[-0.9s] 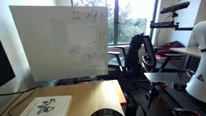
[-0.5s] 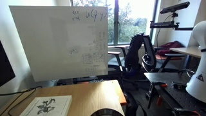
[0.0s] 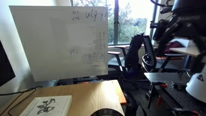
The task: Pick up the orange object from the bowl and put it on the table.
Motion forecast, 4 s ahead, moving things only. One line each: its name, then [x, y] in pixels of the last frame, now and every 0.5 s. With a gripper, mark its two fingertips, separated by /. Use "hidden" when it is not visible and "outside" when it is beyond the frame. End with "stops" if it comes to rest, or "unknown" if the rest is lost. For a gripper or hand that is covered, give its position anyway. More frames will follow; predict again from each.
gripper: [159, 58]/[193, 71] [118, 87]/[132, 107] outside outside outside outside outside [101, 96]/[102, 97] [100, 89]/[100, 90]

